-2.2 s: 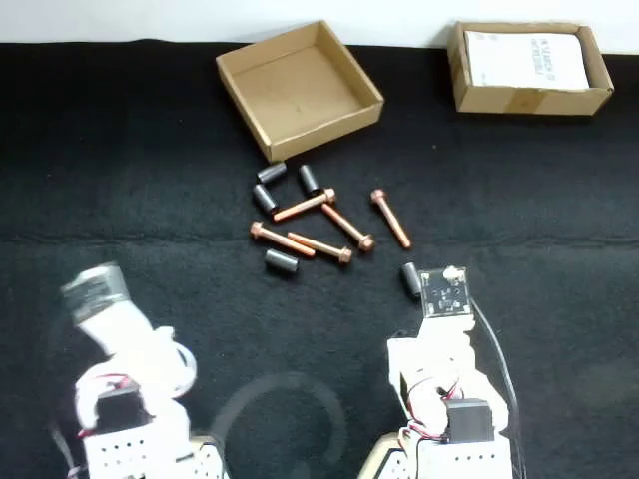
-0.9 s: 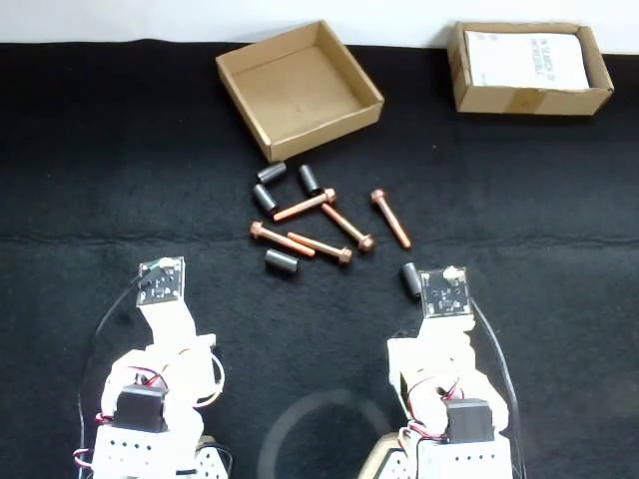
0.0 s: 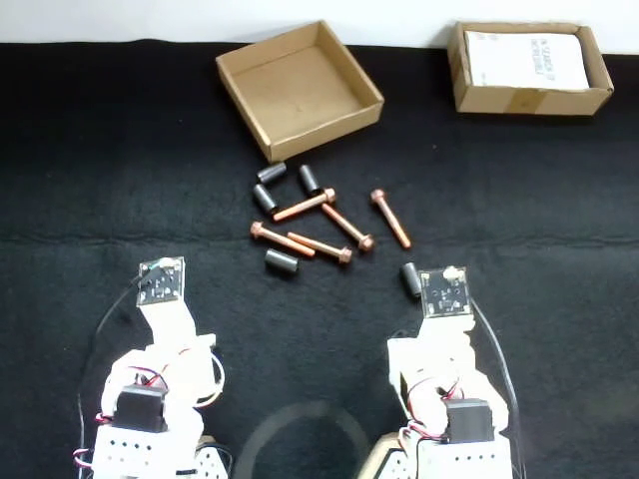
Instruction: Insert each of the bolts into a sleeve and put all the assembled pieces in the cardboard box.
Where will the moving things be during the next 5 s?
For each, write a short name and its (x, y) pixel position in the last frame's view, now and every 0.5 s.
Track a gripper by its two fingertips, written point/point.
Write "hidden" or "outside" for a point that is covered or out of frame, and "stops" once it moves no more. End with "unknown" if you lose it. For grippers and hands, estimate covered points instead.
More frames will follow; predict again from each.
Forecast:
left gripper: (194, 345)/(183, 347) (194, 345)/(183, 347) (194, 345)/(183, 347) (189, 331)/(178, 333) (181, 308)/(170, 308) (173, 284)/(161, 284) (183, 270)/(171, 270) (197, 259)/(185, 259) (208, 249)/(196, 249) stops
right gripper: (401, 332)/(413, 332) (414, 299)/(449, 296) (425, 273)/(477, 268) (430, 278)/(481, 274) (435, 289)/(485, 286) (441, 300)/(489, 298) (425, 290)/(470, 285) (403, 275)/(446, 267) (387, 265)/(428, 254) (395, 280)/(435, 269) (401, 284)/(437, 276)

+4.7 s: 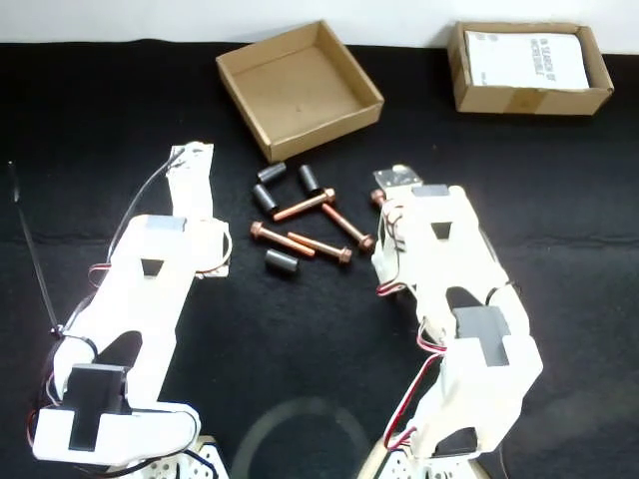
left gripper: (209, 246)/(197, 246) (208, 246)/(196, 246) (208, 245)/(196, 245) (208, 245)/(196, 245) (208, 245)/(196, 245) (208, 245)/(196, 245) (232, 229)/(220, 228) (272, 203)/(260, 200) (313, 200)/(294, 198) (363, 201)/(330, 198) (377, 195)/(342, 192)
right gripper: (398, 285)/(437, 275) (402, 284)/(436, 276) (404, 280)/(431, 274) (406, 274)/(426, 269) (403, 236)/(423, 234) (436, 209)/(457, 208) (483, 252)/(505, 253) (522, 327)/(543, 332) (547, 354)/(568, 361) stops

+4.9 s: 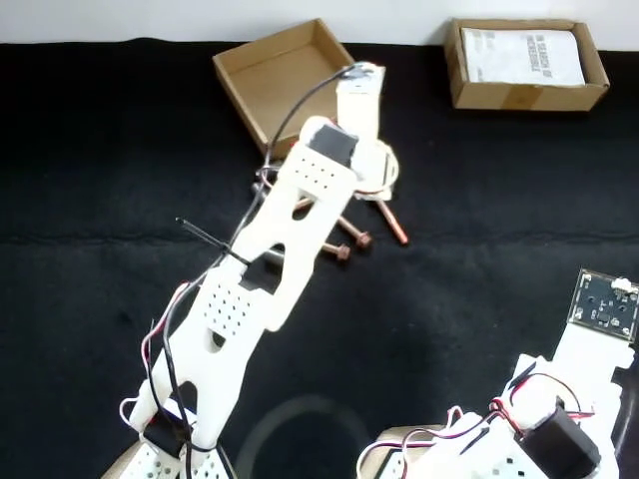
copper flange bolt: (387, 215) (387, 215) (387, 215) (387, 215) (387, 215) (387, 215) (375, 220) (378, 221) (383, 223) stops
left gripper: (375, 193)/(340, 190) (383, 203)/(348, 200) (383, 206)/(350, 204) (380, 206)/(346, 204) (379, 207)/(345, 204) (382, 213)/(351, 209) (379, 213)/(364, 213) (384, 215)/(369, 213) (388, 214)/(365, 209) (392, 215)/(363, 207) (393, 219)/(369, 211)
right gripper: (544, 358)/(565, 365) (544, 358)/(565, 365) (542, 359)/(563, 366) (538, 360)/(559, 367) (531, 360)/(553, 365) stops

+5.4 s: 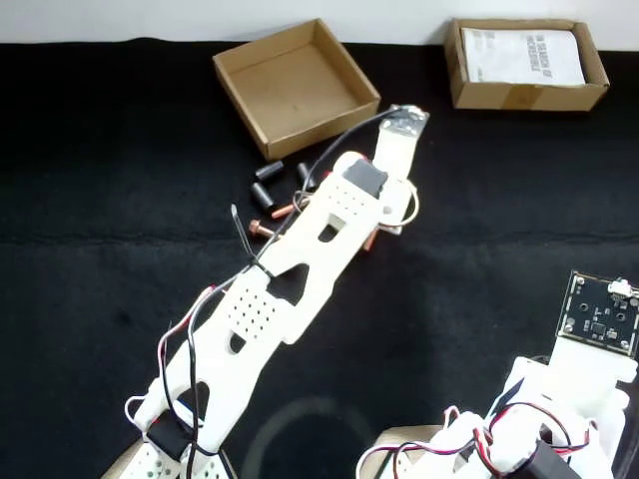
black metal sleeve: hidden hidden hidden (468, 296) (421, 273) (376, 260) (361, 257) (354, 249) hidden hidden (517, 249)
copper flange bolt: (380, 223) (367, 203) (353, 183) (321, 148) (260, 111) (223, 162) (300, 169) (345, 160) (385, 182) hidden (382, 242)
left gripper: (388, 221)/(377, 215) (375, 199)/(364, 193) (362, 178)/(350, 172) (330, 142)/(317, 136) (267, 110)/(252, 105) (229, 169)/(213, 163) (305, 168)/(293, 162) (350, 165)/(338, 158) (389, 189)/(379, 183) (374, 186)/(367, 180) (309, 172)/(297, 169)
right gripper: (531, 359)/(553, 364) (507, 337)/(533, 342) (482, 314)/(512, 319) (450, 291)/(482, 296) (404, 268)/(434, 274) (359, 257)/(388, 261) (343, 254)/(372, 257) (341, 246)/(369, 249) (354, 242)/(382, 247) (376, 238)/(405, 245) (499, 238)/(528, 255)

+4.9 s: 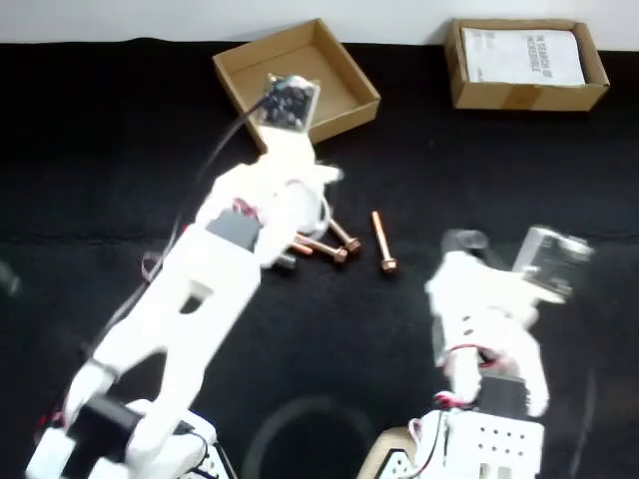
black metal sleeve: (471, 242) (601, 299) hidden hidden hidden hidden hidden hidden hidden hidden hidden
copper flange bolt: (382, 242) (382, 242) hidden hidden hidden hidden (416, 229) (414, 227) hidden hidden (425, 220)
left gripper: (327, 168)/(316, 164) (328, 198)/(313, 185) (366, 220)/(348, 198) (384, 231)/(367, 207) (403, 243)/(387, 216) (412, 241)/(397, 212) (414, 230)/(402, 201) (405, 235)/(399, 206) (414, 241)/(413, 216) (425, 229)/(425, 209) (421, 221)/(424, 196)
right gripper: (452, 234)/(483, 245) (586, 284)/(610, 310) (618, 317)/(636, 346) (624, 327)/(637, 356) (630, 336)/(637, 367) (633, 340)/(637, 371) (633, 340)/(637, 371) (633, 341)/(637, 372) (633, 344)/(637, 375) (633, 348)/(637, 379) (633, 349)/(637, 380)

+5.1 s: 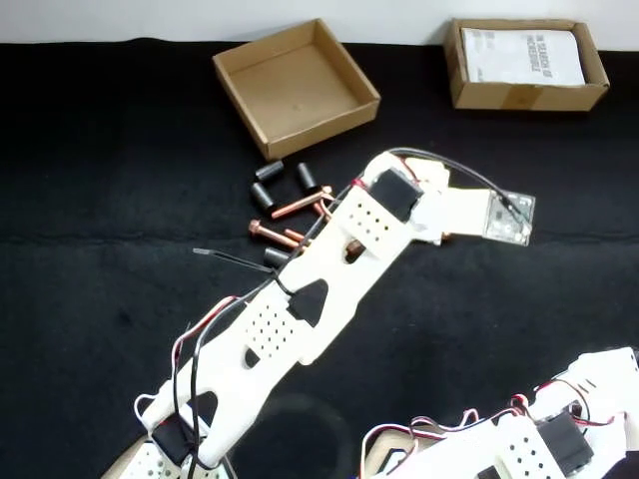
black metal sleeve: hidden hidden hidden (637, 371) (624, 344) (585, 262) (480, 244) (412, 287) (387, 276) (382, 264) (377, 253)
copper flange bolt: (425, 220) hidden hidden (416, 234) hidden hidden hidden (340, 109) (320, 195) (321, 198) (323, 201)
left gripper: (420, 220)/(423, 194) (413, 228)/(420, 202) (409, 235)/(418, 210) (410, 237)/(419, 222) (415, 224)/(418, 212) (419, 189)/(414, 175) (361, 125)/(347, 114) (345, 112)/(330, 103) (320, 207)/(307, 194) (325, 210)/(310, 198) (330, 212)/(312, 201)
right gripper: (633, 349)/(637, 380) (633, 350)/(637, 380) (632, 350)/(637, 381) (629, 353)/(637, 384) (614, 327)/(629, 358) (575, 249)/(595, 276) (464, 228)/(491, 247) (394, 281)/(426, 290) (368, 271)/(401, 276) (363, 260)/(396, 264) (358, 249)/(390, 253)

